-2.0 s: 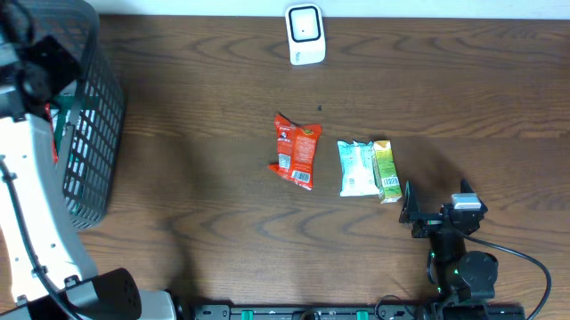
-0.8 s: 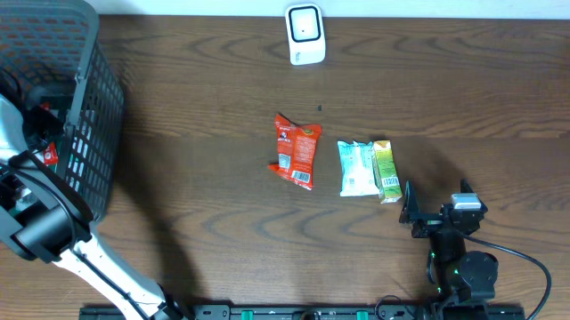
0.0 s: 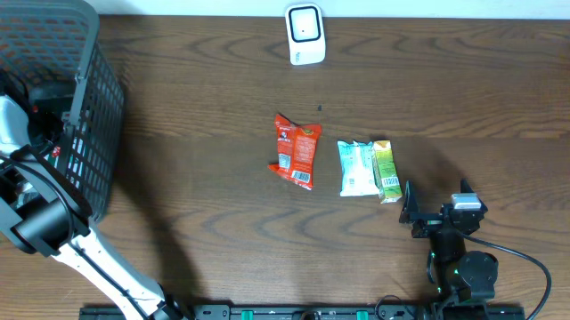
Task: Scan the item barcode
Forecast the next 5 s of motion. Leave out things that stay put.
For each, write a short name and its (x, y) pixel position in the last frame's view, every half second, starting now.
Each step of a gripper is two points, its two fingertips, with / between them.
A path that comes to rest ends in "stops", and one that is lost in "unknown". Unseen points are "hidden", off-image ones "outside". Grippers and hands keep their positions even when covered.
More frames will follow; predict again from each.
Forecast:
thin red stick packet: (46, 129) (31, 98) (74, 76) (192, 77) (255, 92) (260, 108) (269, 111) (279, 108) stops
robot's left gripper: (52, 148)/(55, 145) (6, 110)/(8, 108) (86, 97)/(87, 96) (209, 106)/(210, 105) (263, 122)/(264, 122) (263, 136)/(264, 135) (271, 131)/(272, 131) (280, 130)/(281, 129) (277, 128)/(277, 127) (278, 131)/(279, 130) (279, 133)/(279, 132)
robot's right gripper: (411, 182)/(459, 181) (411, 182)/(459, 181) (411, 182)/(459, 181) (411, 182)/(459, 181) (411, 182)/(459, 181) (411, 182)/(459, 181) (394, 187)/(440, 177) (388, 176)/(427, 165) (362, 133)/(384, 129) (308, 116)/(315, 110) (281, 109)/(286, 107)

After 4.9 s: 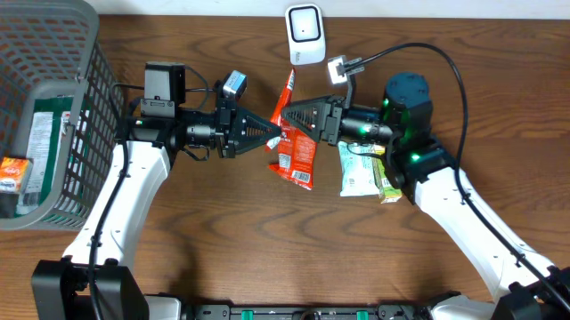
thin red stick packet: (281, 108) (283, 108) (289, 111) (315, 138) (330, 155) (330, 159) (329, 163) stops
robot's left gripper: (279, 133)/(279, 132) (279, 133)/(279, 132) (275, 118)/(279, 111) (247, 122)/(260, 112) (232, 131)/(248, 121) (228, 134)/(246, 124) (223, 148)/(241, 140) (229, 150)/(230, 150) (107, 76)/(118, 70) outside/(9, 99) (18, 150)/(44, 134)
robot's right gripper: (282, 111)/(288, 108) (277, 109)/(280, 108) (285, 113)/(285, 113) (339, 131)/(339, 131) (326, 157)/(327, 157) (313, 166)/(342, 158) (339, 131)/(375, 127) (399, 109)/(426, 116) (414, 109)/(453, 120) stops

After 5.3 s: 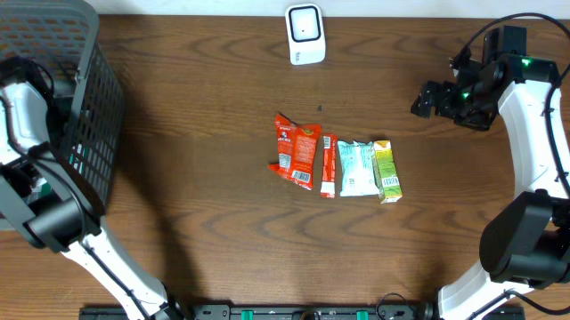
robot's left gripper: (51, 163)/(84, 147) (57, 166)/(90, 149) (72, 162)/(73, 160) (59, 134)/(60, 133) (42, 134)/(69, 111) (64, 160)/(95, 143) (62, 160)/(95, 142) (51, 147)/(87, 131) (58, 156)/(95, 142) (59, 153)/(87, 143) (69, 148)/(71, 147)

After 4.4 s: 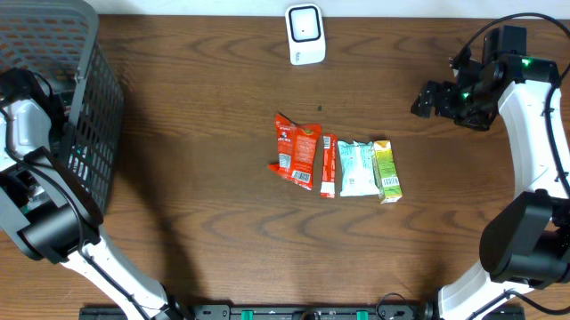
green and white 3M package: (53, 151) (53, 151) (39, 137) (58, 113) (160, 105) (237, 149) (231, 160) stops
robot's left gripper: (55, 155)/(91, 142) (70, 148)/(72, 147) (20, 108)/(22, 106) outside (160, 109)/(162, 109) (236, 141)/(237, 140) (225, 151)/(253, 145) (139, 81)/(180, 68) outside/(16, 104) outside/(22, 154) (9, 187)/(34, 157)

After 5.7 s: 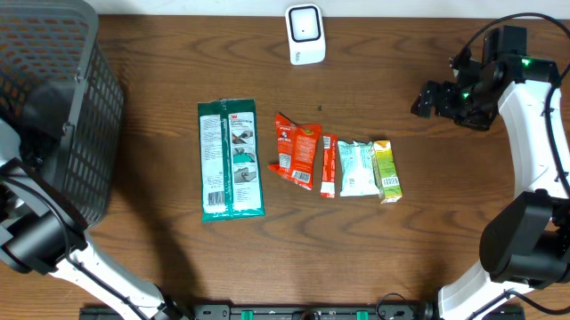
small orange pack: hidden hidden (55, 135) (56, 131) (55, 127) (44, 129) hidden hidden hidden (230, 135) (223, 137)
robot's left gripper: (26, 175)/(49, 150) (62, 138)/(80, 113) (50, 130)/(73, 112) (53, 143)/(78, 125) (64, 137)/(78, 127) (37, 137)/(48, 129) (2, 98)/(18, 88) (133, 107)/(149, 102) (210, 147)/(223, 147) (222, 143)/(233, 146) (216, 144)/(226, 146)

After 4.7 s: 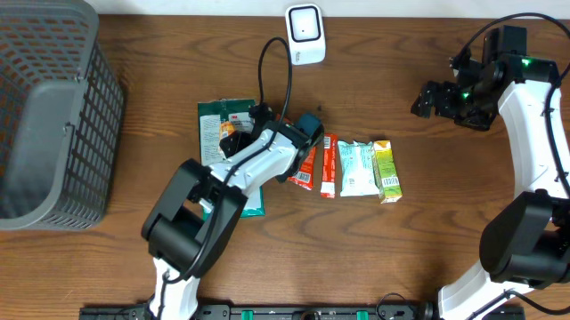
small orange pack: (230, 135) (220, 139) (219, 142) (219, 142) (218, 143) (212, 147) (208, 150) (208, 151) (209, 151) (210, 151) (217, 149)
robot's left gripper: (221, 143)/(231, 146) (211, 149)/(222, 151) (212, 151)/(225, 153) (213, 151)/(226, 154) (213, 153)/(230, 156) (216, 147)/(237, 149) (208, 142)/(234, 141) (184, 142)/(202, 133) (196, 155)/(211, 148) (197, 149)/(211, 143) (202, 152)/(211, 148)

